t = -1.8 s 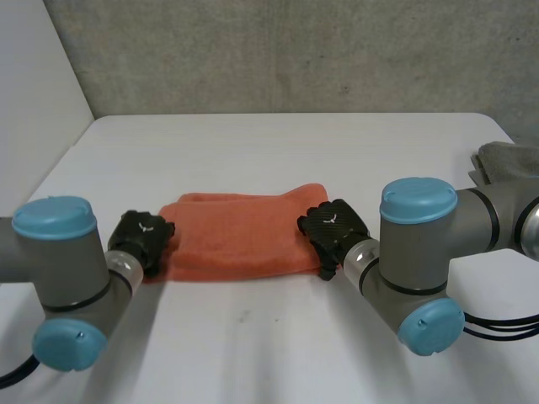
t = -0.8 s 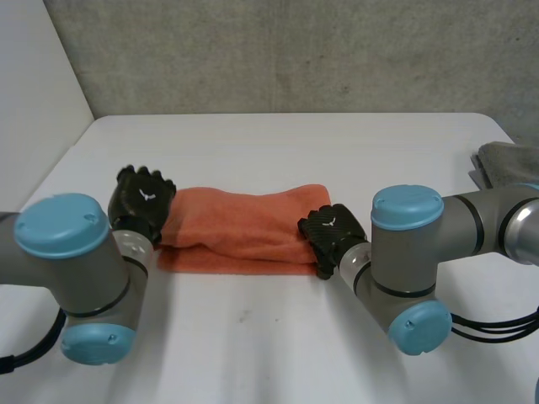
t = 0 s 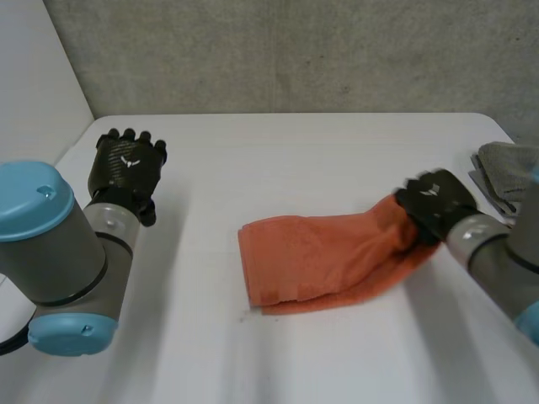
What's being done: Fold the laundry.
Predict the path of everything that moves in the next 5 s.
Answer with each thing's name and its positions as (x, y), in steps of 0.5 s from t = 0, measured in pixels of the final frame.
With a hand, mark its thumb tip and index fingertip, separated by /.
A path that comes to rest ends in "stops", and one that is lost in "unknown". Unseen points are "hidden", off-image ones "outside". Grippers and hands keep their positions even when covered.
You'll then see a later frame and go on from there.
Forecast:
orange towel: (328, 257) (313, 258) (301, 259) (296, 259) (296, 257) (294, 253) (311, 238) (401, 178) (490, 119) (469, 142) (464, 146)
left robot hand: (149, 221)/(163, 153) (232, 247)/(252, 173) (271, 275)/(292, 203) (252, 264)/(275, 189) (246, 219)/(282, 130) (247, 225)/(284, 135) (248, 229)/(286, 140) (247, 229)/(285, 140) (247, 230)/(284, 141) (258, 232)/(294, 143) (256, 232)/(290, 144)
right robot hand: (424, 239)/(400, 201) (375, 253)/(351, 197) (342, 271)/(317, 206) (340, 289)/(311, 220) (338, 295)/(308, 222) (327, 293)/(300, 238) (338, 272)/(315, 233) (437, 179)/(421, 142) (536, 85)/(526, 50) outside (491, 154)/(492, 87)

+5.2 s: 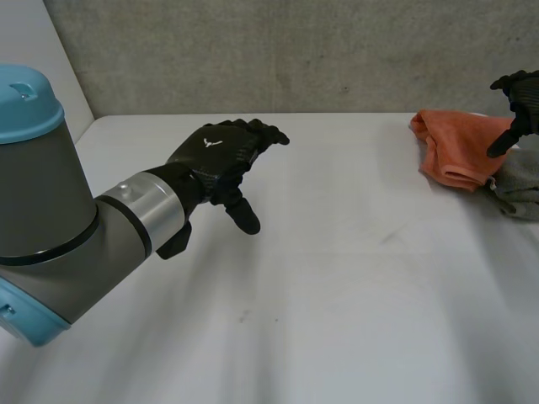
orange towel: (464, 146) (464, 146) (464, 147) (464, 145) (465, 141) (362, 133) (277, 287) (272, 285) (249, 257) (242, 164) (288, 268)
left robot hand: (254, 231)/(287, 142) (249, 226)/(280, 137) (239, 213)/(267, 123) (235, 207)/(263, 116) (235, 211)/(263, 121) (211, 185)/(233, 89) (165, 186)/(177, 93) (167, 264)/(186, 197) (174, 221)/(182, 193) (259, 179)/(277, 128) (199, 214)/(221, 137)
right robot hand: (491, 154)/(492, 87) (449, 167)/(452, 110) (430, 133)/(429, 84) (411, 101)/(410, 34) (455, 133)/(456, 93) (397, 90)/(390, 53) (377, 264)/(338, 198) (371, 306)/(331, 229) (372, 313)/(335, 237) (387, 292)/(356, 216) (393, 261)/(365, 186)

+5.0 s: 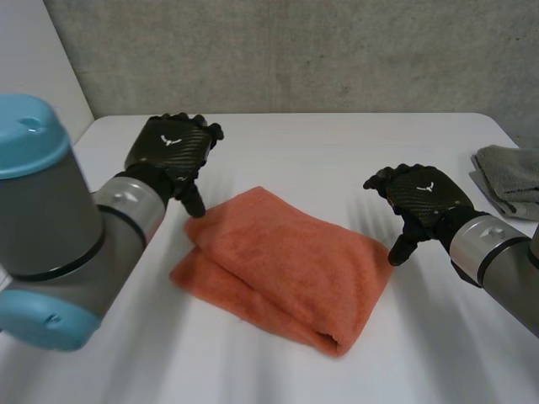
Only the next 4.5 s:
orange towel: (288, 268) (288, 268) (288, 268) (288, 268) (286, 273) (309, 270) (313, 276) (315, 278) (324, 279) (331, 280)
left robot hand: (199, 214)/(221, 137) (219, 257)/(250, 200) (198, 256)/(224, 211) (202, 245)/(221, 215) (192, 247)/(211, 215) (216, 295)/(237, 251) (223, 312)/(245, 259) (228, 318)/(249, 264) (235, 322)/(259, 269) (241, 325)/(266, 272)
right robot hand: (393, 261)/(365, 186) (385, 293)/(358, 229) (368, 320)/(334, 243) (340, 363)/(305, 284) (346, 330)/(330, 295) (396, 292)/(376, 257) (407, 304)/(390, 253) (408, 289)/(399, 259) (419, 283)/(412, 259) (427, 281)/(420, 258)

